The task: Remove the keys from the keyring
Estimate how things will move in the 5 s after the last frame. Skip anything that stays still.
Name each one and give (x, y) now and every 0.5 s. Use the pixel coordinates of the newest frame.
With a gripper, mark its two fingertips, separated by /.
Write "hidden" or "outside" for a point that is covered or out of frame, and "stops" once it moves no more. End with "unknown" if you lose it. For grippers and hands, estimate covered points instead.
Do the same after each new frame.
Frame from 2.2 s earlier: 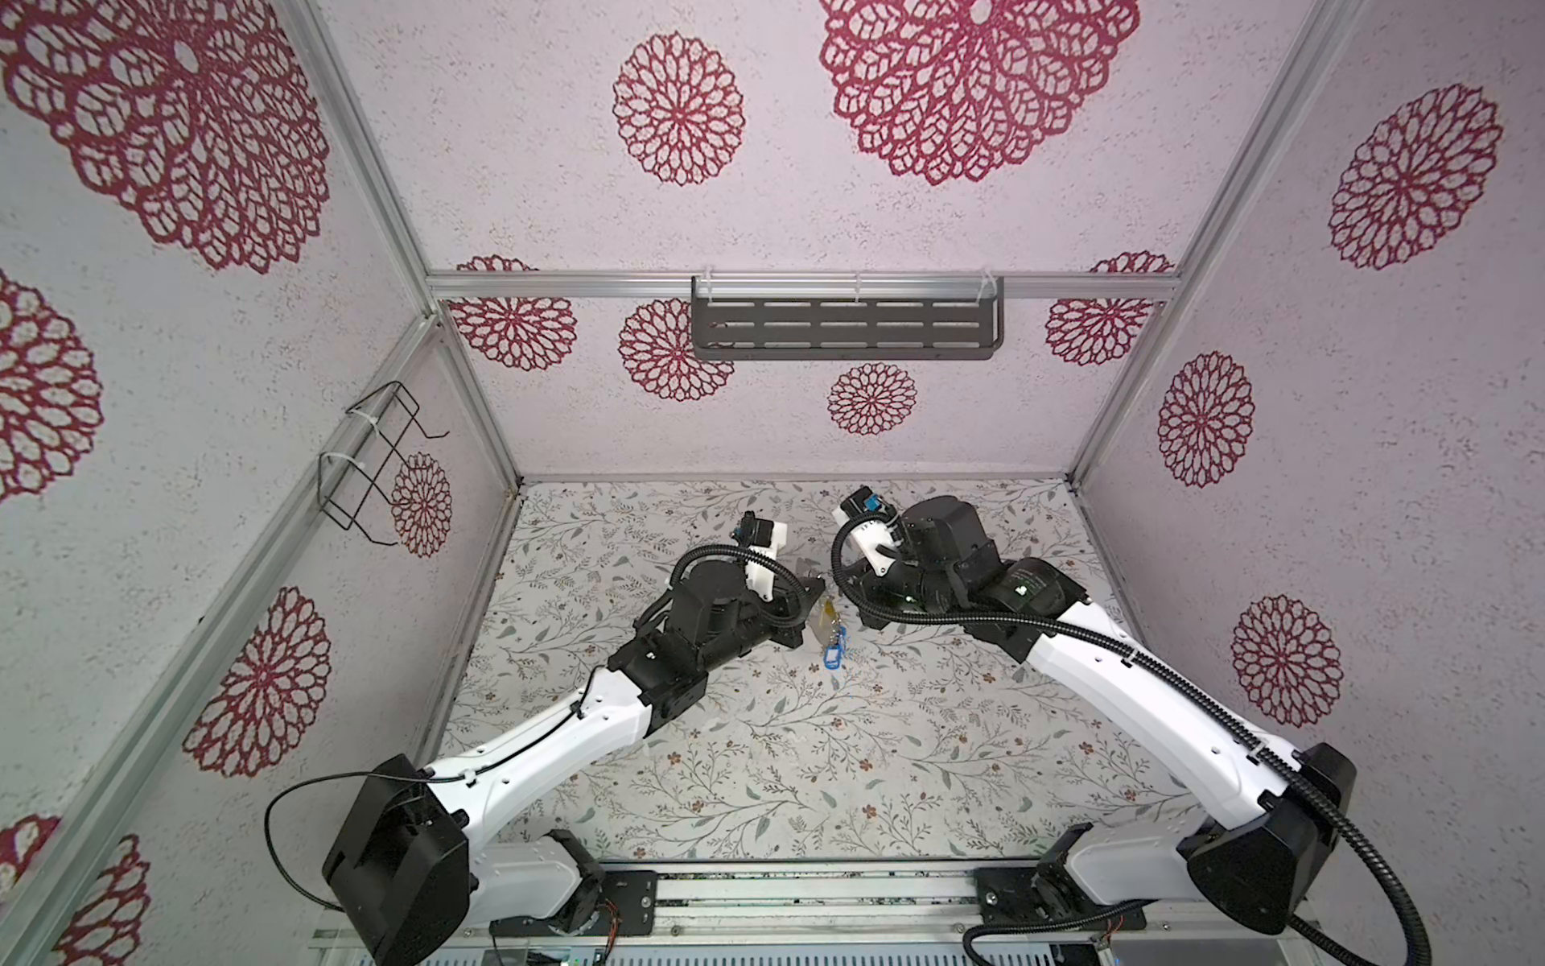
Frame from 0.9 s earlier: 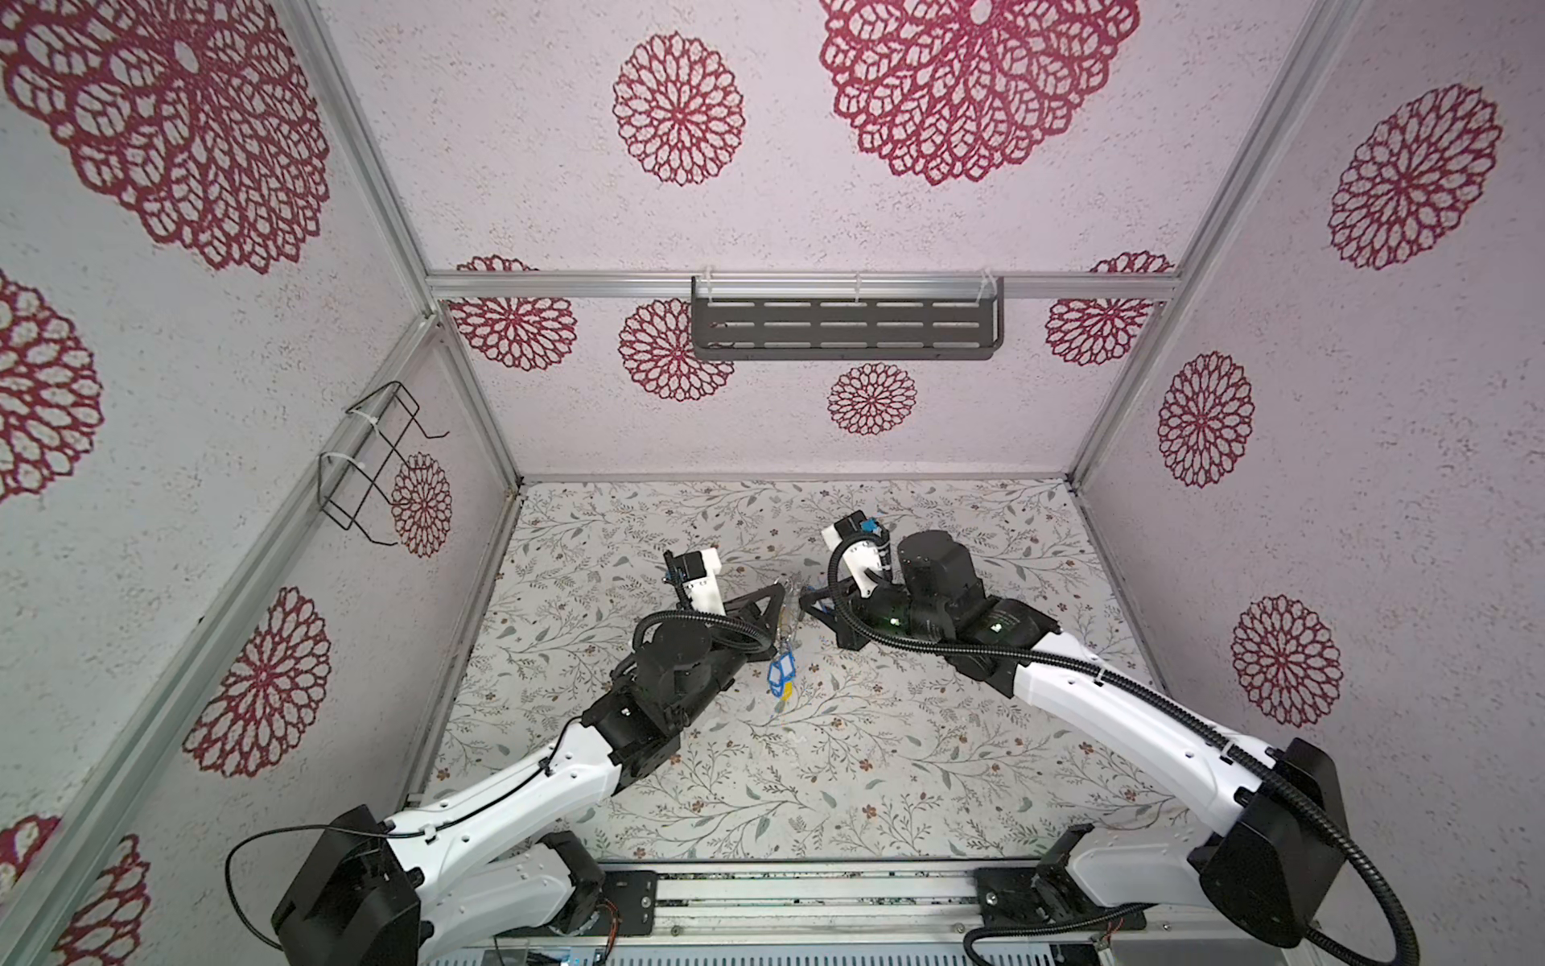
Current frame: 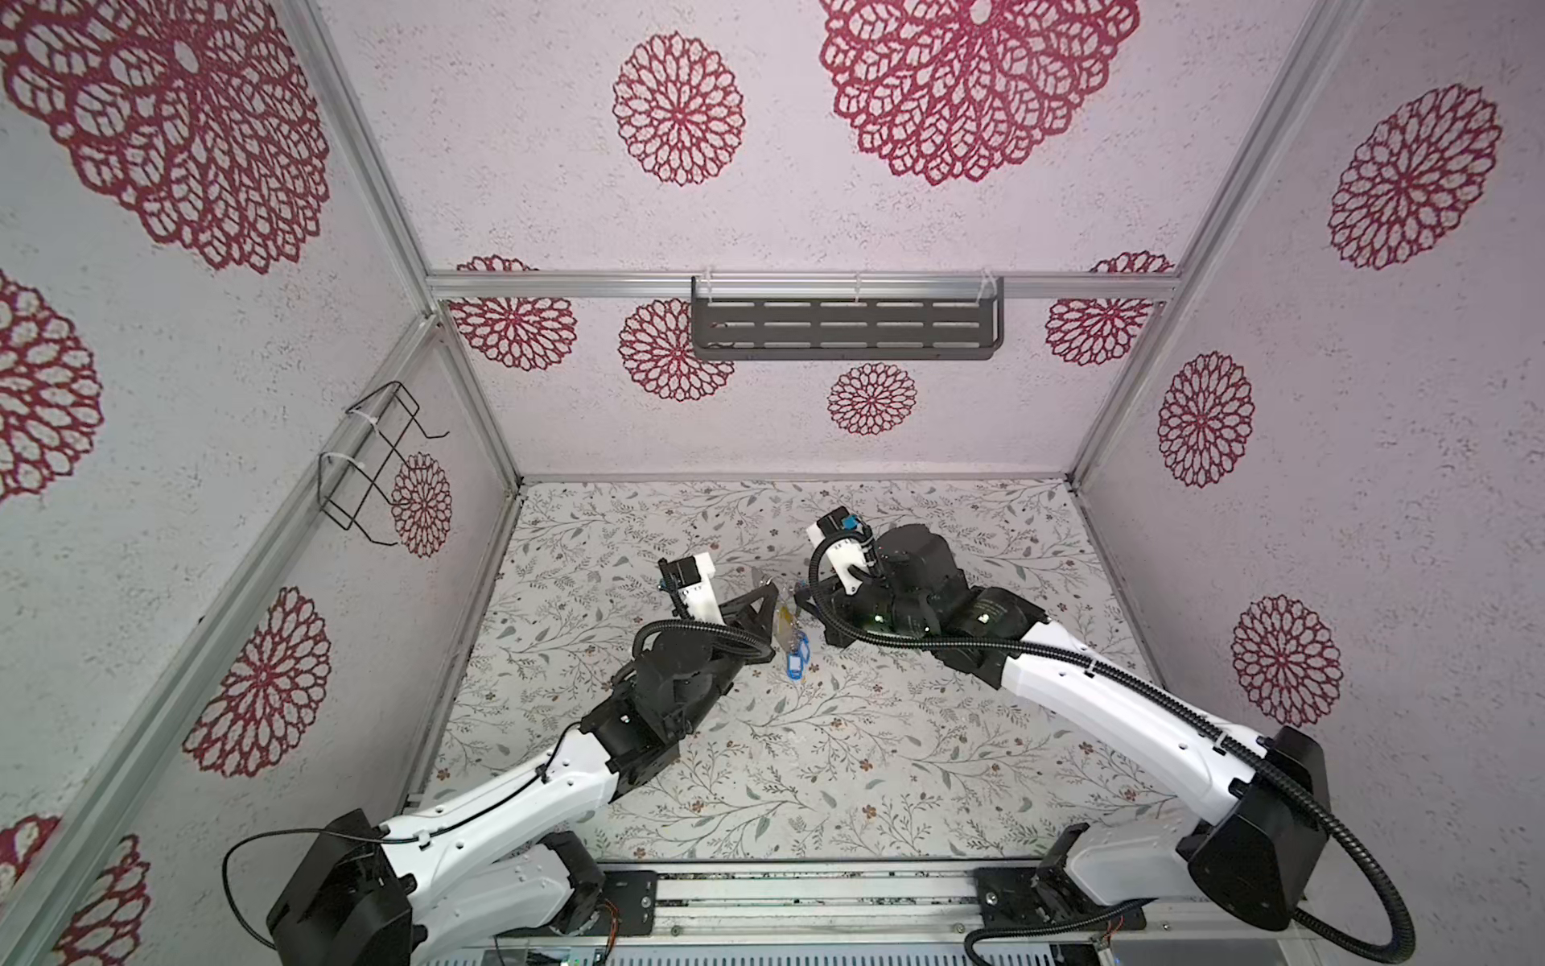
gray metal keyring with blue and yellow tagged keys: (792, 633) (813, 634) (829, 634) (829, 638) (813, 642) (803, 638) (801, 630) (807, 628) (796, 630) (785, 627) (792, 618)
robot's left gripper: (767, 586)/(767, 586) (800, 580)/(800, 580) (822, 588)/(822, 588) (827, 589)/(827, 589) (813, 584)/(813, 584) (801, 575)/(801, 575) (789, 573)/(789, 573) (789, 572)/(789, 572) (787, 576)/(787, 576) (782, 565)/(782, 565) (780, 560)/(780, 560)
robot's right gripper: (803, 595)/(804, 594) (829, 577)/(831, 576) (842, 579)/(844, 578) (846, 580)/(847, 579) (845, 584)/(847, 583) (832, 586)/(833, 585) (827, 583)/(828, 582) (821, 593)/(822, 591) (827, 585)/(828, 584) (822, 564)/(823, 563) (816, 549)/(817, 547)

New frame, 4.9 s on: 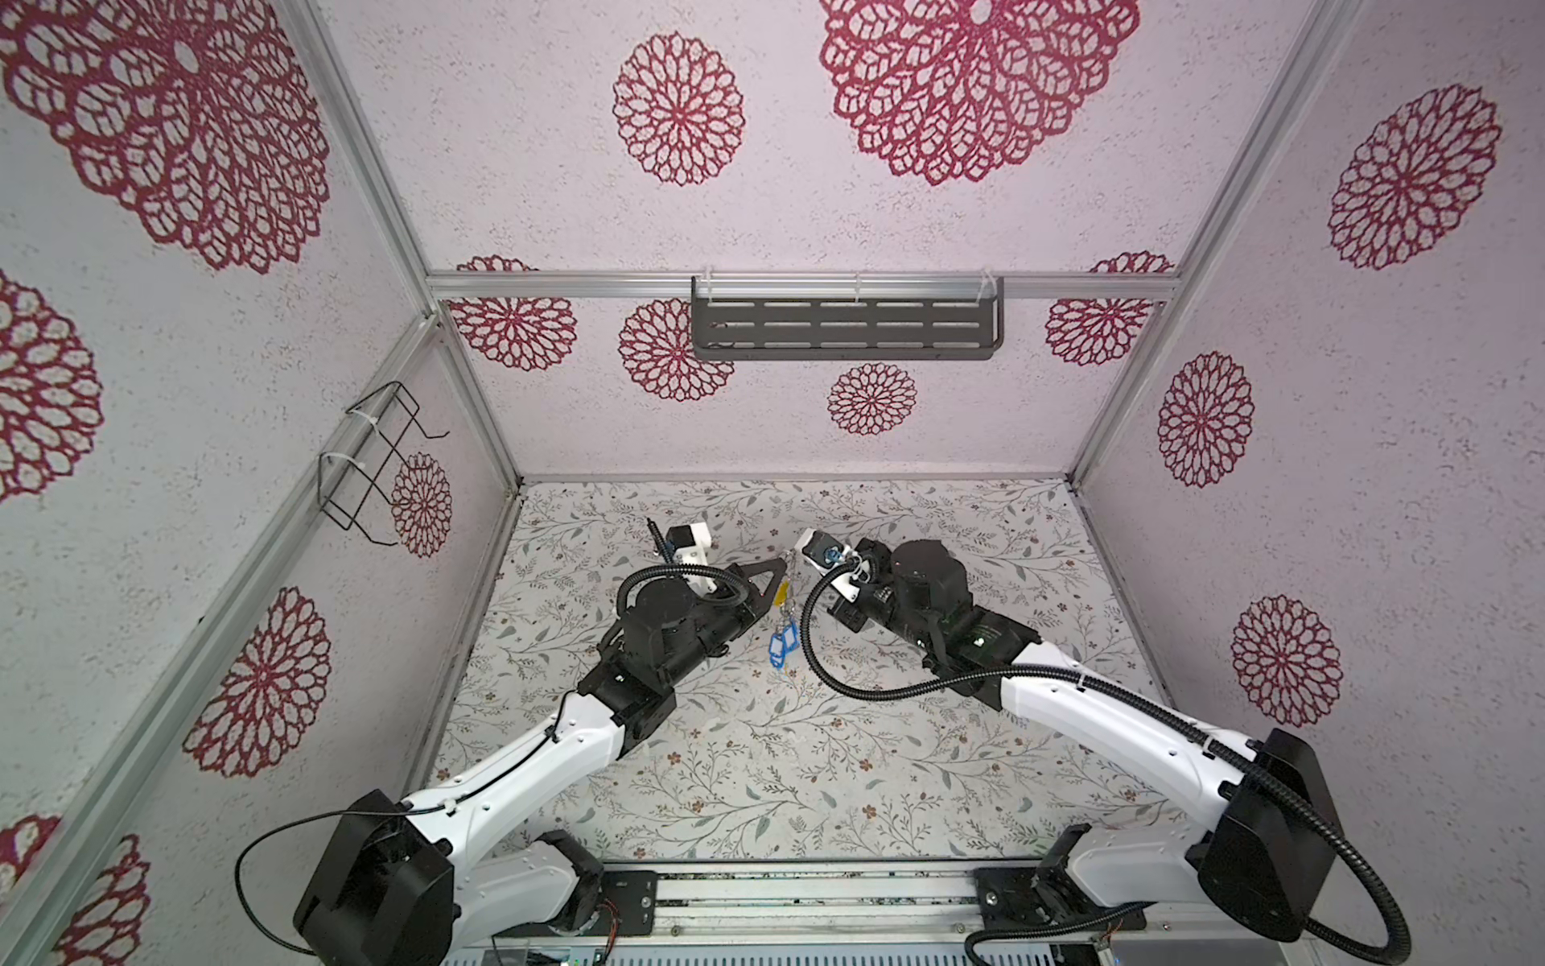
gray metal keyring with blue and yellow tagged keys: (785, 621) (811, 609) (820, 612) (823, 620) (825, 627) (831, 629) (831, 617) (830, 617) (832, 619) (834, 627) (836, 635)
robot's left gripper: (779, 562)/(779, 562) (796, 552)/(796, 552) (819, 549)/(819, 549) (833, 548)/(833, 548) (822, 569)/(822, 569) (821, 586)/(821, 586) (818, 602)/(818, 602) (794, 621)/(794, 621) (777, 603)/(784, 614) (807, 583)/(817, 601) (826, 580)/(833, 596)
robot's right gripper: (816, 555)/(817, 553) (826, 539)/(827, 538) (835, 534)/(837, 532) (841, 530)/(842, 529) (835, 570)/(836, 569) (844, 591)/(845, 590) (827, 575)/(828, 573) (829, 577)/(830, 575) (838, 567)/(839, 566) (840, 580)/(841, 579) (840, 585)/(840, 584)

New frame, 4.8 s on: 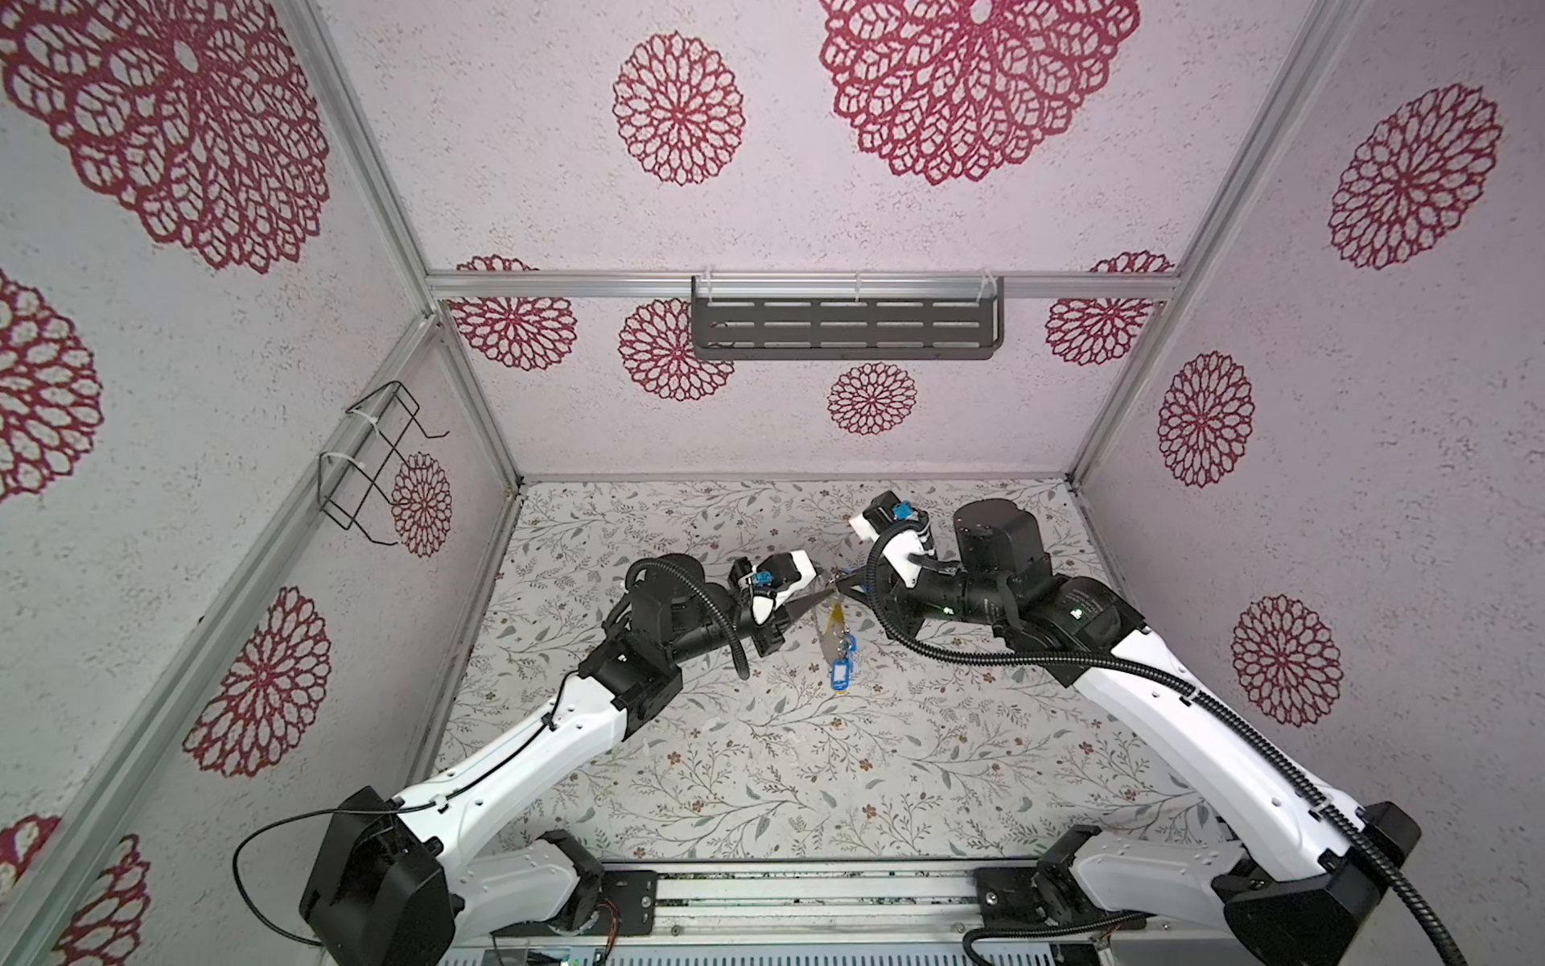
gray metal keyring with blue and yellow tagged keys: (835, 635) (836, 634) (833, 629) (841, 627) (842, 635) (854, 629) (860, 621) (849, 599) (842, 577) (849, 584) (854, 586)
robot's left gripper: (822, 574)/(830, 591) (829, 581)/(834, 590) (832, 584)/(832, 584) (834, 581)/(834, 581) (844, 589)/(844, 589) (851, 587)/(851, 587) (853, 580)/(853, 580) (842, 549)/(842, 549) (836, 525)/(836, 525) stops
robot's right gripper: (840, 585)/(841, 584) (840, 585)/(841, 584) (838, 587)/(839, 586) (824, 589)/(825, 587) (855, 604)/(876, 578) (878, 585)/(882, 581) (863, 583)/(869, 576) (883, 545)/(886, 541) (857, 538)/(863, 530) (852, 527)/(857, 519) (861, 514)/(866, 507)

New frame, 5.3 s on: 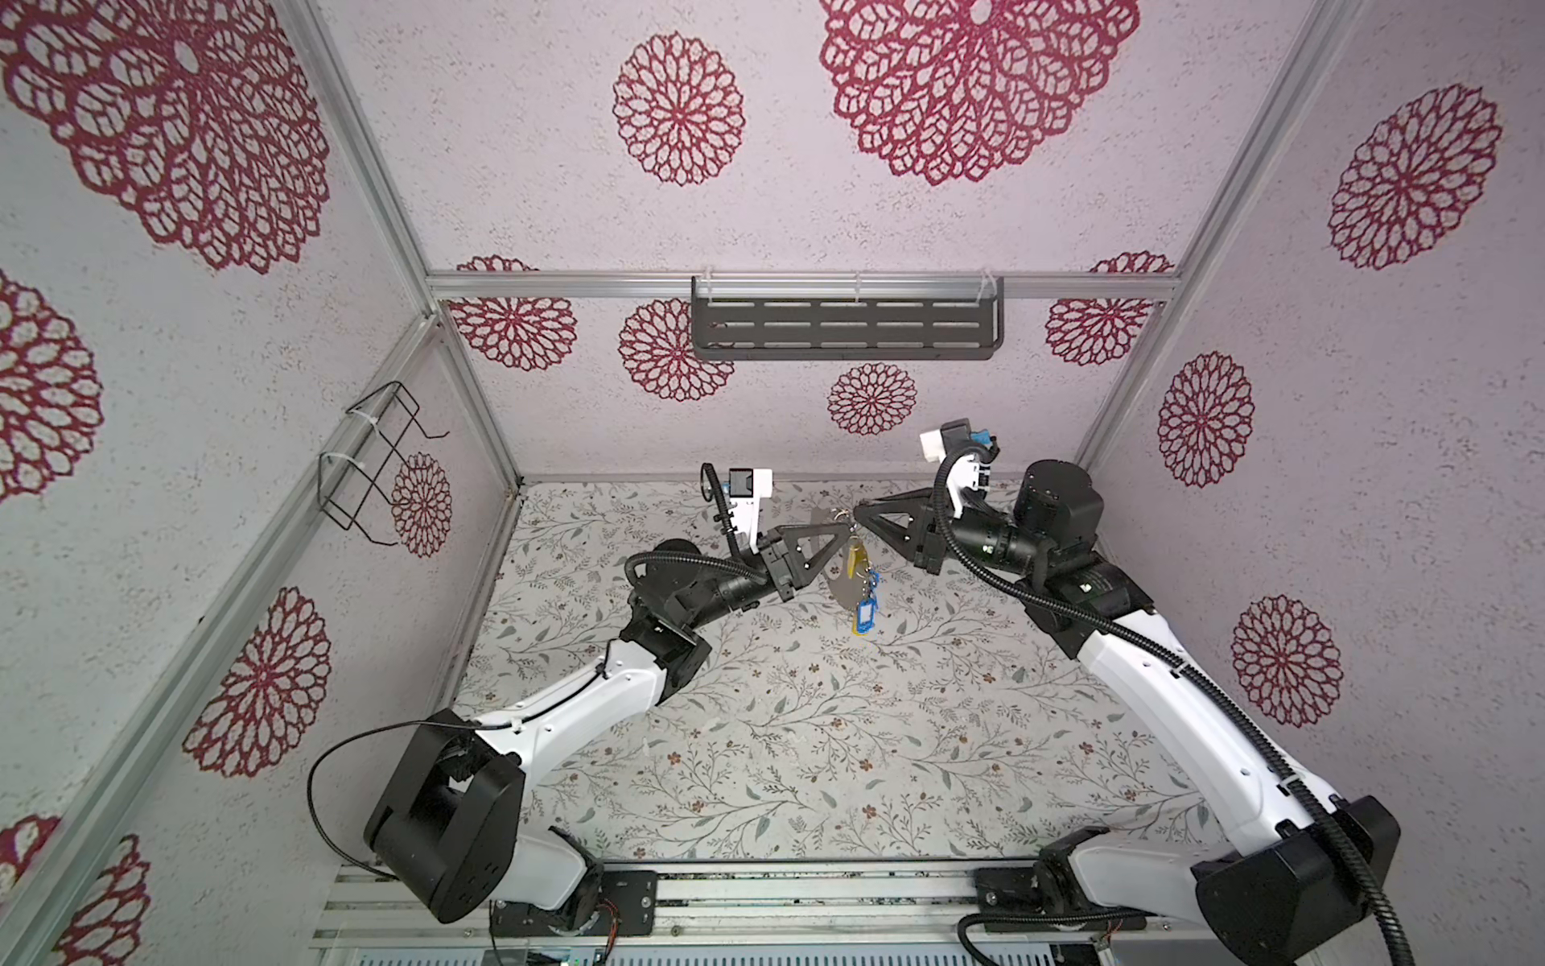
gray metal keyring with blue and yellow tagged keys: (852, 580) (855, 580) (848, 571) (847, 582) (872, 606) (868, 620) (865, 634) (862, 647) (862, 647) (852, 652) (854, 677)
robot's left gripper: (847, 529)/(847, 529) (849, 525)/(849, 525) (853, 526)/(853, 526) (847, 533)/(855, 539) (797, 566)/(802, 577) (819, 572)/(821, 584) (847, 575)/(847, 582) (845, 577)/(846, 592) (835, 572)/(837, 596) (813, 574)/(821, 607) (826, 592)/(837, 627)
robot's right gripper: (857, 512)/(860, 508) (854, 520)/(859, 514) (856, 518)/(857, 517) (862, 523)/(862, 522) (876, 567)/(876, 567) (868, 590)/(868, 590) (863, 595)/(863, 595) (862, 600)/(862, 599) (862, 602)/(862, 601) (856, 612)/(856, 611) (854, 624)/(855, 623)

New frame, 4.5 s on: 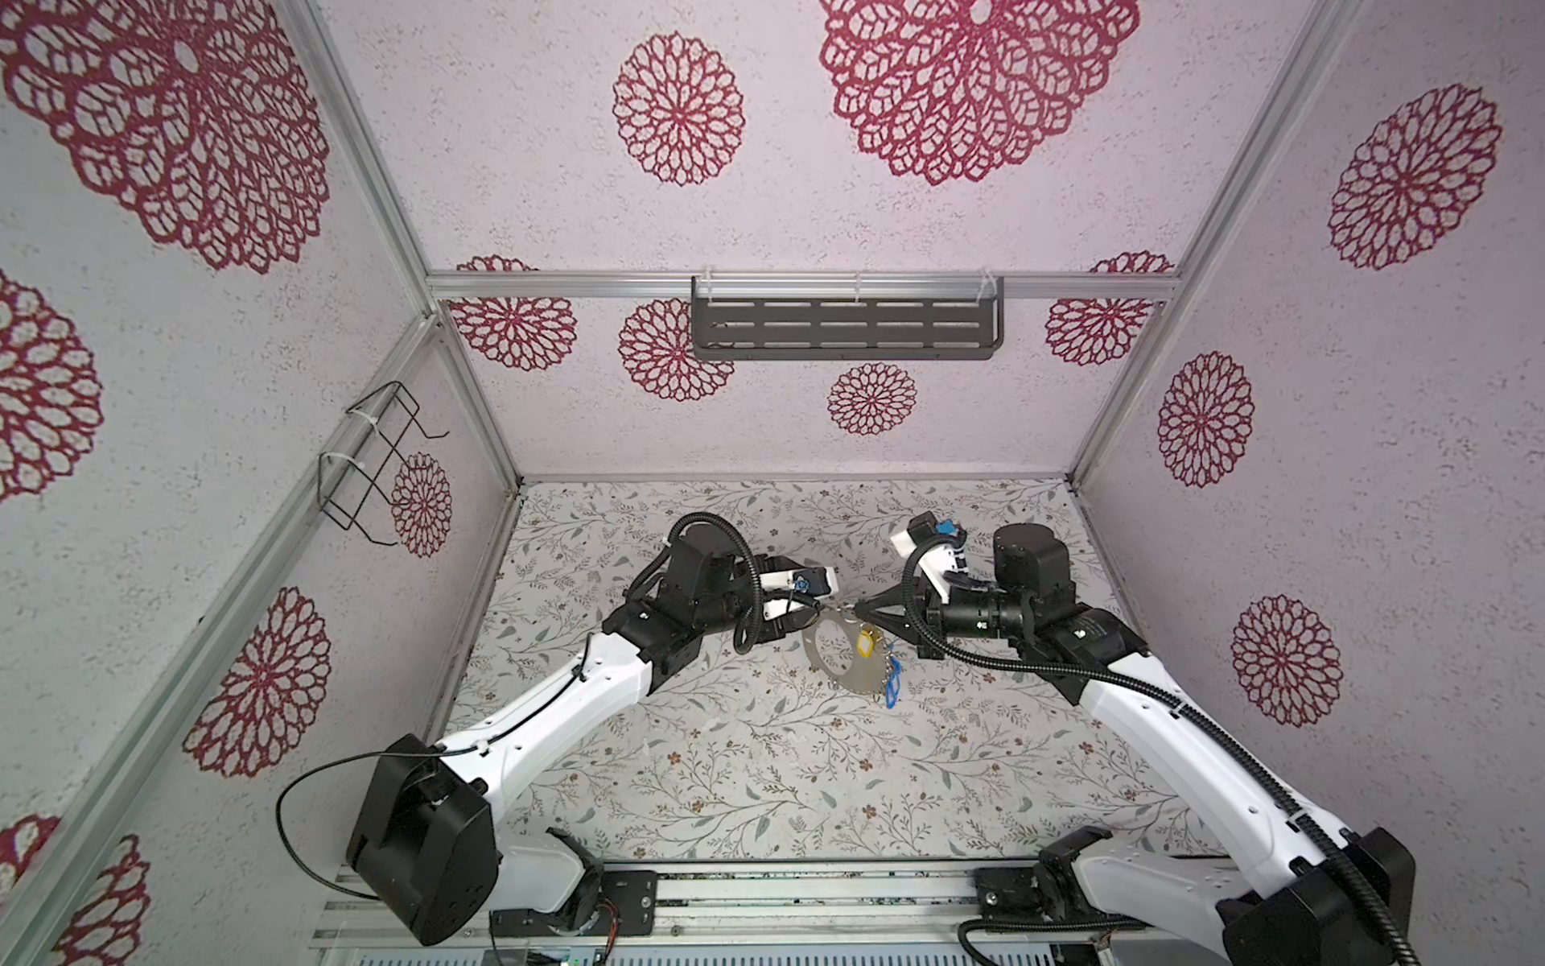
gray metal keyring with blue and yellow tagged keys: (852, 652) (854, 677) (860, 690) (868, 689) (863, 686) (858, 672) (857, 669) (859, 636) (859, 618) (856, 608) (851, 607)
robot's left gripper: (813, 574)/(821, 607) (826, 592)/(837, 627) (830, 609)/(838, 639) (840, 629)/(842, 639) (838, 632)/(838, 632) (828, 596)/(828, 596) (811, 565)/(828, 593) (797, 563)/(810, 573) (844, 573)/(855, 578) (859, 553)/(863, 555) (860, 548)/(865, 551)
robot's right gripper: (856, 612)/(856, 611) (854, 624)/(855, 623) (852, 629)/(852, 629) (854, 628)/(854, 628) (849, 628)/(849, 628) (847, 621)/(847, 620) (847, 629)/(847, 628) (869, 602)/(870, 601) (880, 573)/(881, 572) (875, 565)/(875, 564) (868, 565)/(868, 564)

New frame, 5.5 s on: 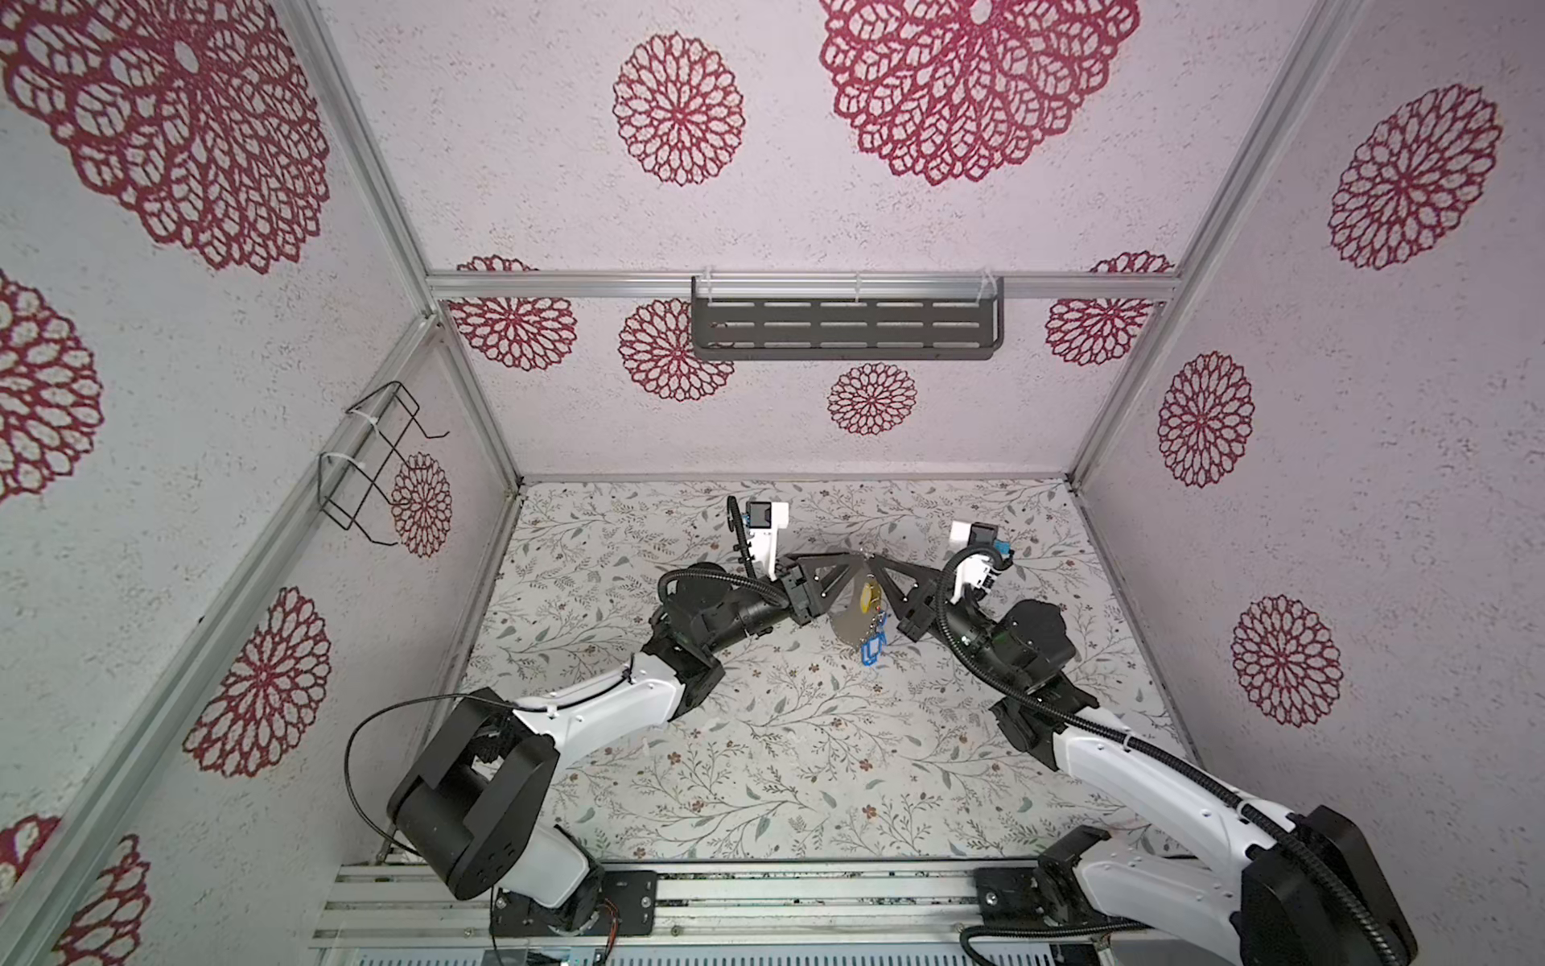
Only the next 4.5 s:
gray metal keyring with blue and yellow tagged keys: (857, 611) (857, 608) (848, 605) (845, 608) (856, 631) (830, 662) (802, 693) (798, 678) (788, 675) (763, 688)
robot's left gripper: (850, 558)/(858, 561) (854, 555)/(861, 557) (856, 549)/(856, 549) (853, 550)/(853, 550) (844, 581)/(844, 581) (827, 591)/(827, 591) (832, 574)/(832, 574) (750, 571)/(766, 576) (678, 623)/(703, 614) (741, 603)/(763, 599)
robot's right gripper: (872, 561)/(872, 561) (869, 554)/(870, 554) (864, 548)/(864, 548) (862, 548)/(863, 548) (884, 557)/(902, 552) (878, 583)/(892, 578) (826, 627)/(836, 619) (850, 630)/(869, 629) (805, 677)/(825, 676) (850, 655)/(870, 659)

